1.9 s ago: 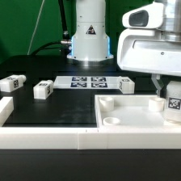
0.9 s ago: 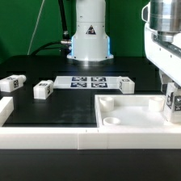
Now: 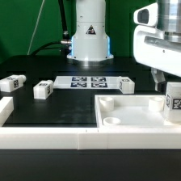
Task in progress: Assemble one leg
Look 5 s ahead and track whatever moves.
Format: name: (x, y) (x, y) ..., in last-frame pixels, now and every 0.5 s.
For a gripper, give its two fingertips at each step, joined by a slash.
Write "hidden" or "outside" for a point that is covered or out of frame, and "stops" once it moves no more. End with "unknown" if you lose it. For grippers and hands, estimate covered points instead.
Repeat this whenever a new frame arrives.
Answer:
gripper: (165, 92)/outside (161, 95)/outside (158, 98)/outside (165, 99)/outside (165, 99)/outside (166, 98)/(179, 103) (169, 97)/(174, 104) (170, 96)/(173, 106) (171, 94)/outside (167, 96)/outside (164, 98)/outside

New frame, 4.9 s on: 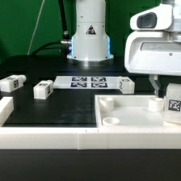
gripper: (165, 97)/outside (157, 101)/outside (167, 101)/outside (165, 100)/outside (165, 99)/(178, 104) (169, 97)/(173, 102) (171, 95)/(172, 104) (171, 93)/outside (160, 95)/outside (157, 97)/outside (166, 98)/outside

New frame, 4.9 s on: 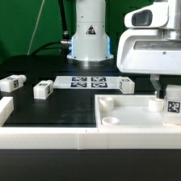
gripper: (163, 98)/outside (166, 98)/outside (165, 97)/(177, 102) (167, 96)/(172, 101) (171, 95)/(170, 100) (171, 94)/(171, 103) (167, 94)/outside (163, 97)/outside (156, 99)/outside (163, 100)/outside (163, 100)/(179, 102)

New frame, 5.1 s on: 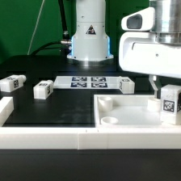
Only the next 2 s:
white table leg with tags: (171, 105) (171, 105) (175, 105) (171, 105) (171, 105)
gripper: (164, 99)/(179, 102) (165, 99)/(176, 103) (174, 98)/(176, 104) (173, 98)/(172, 103) (174, 96)/(173, 107)

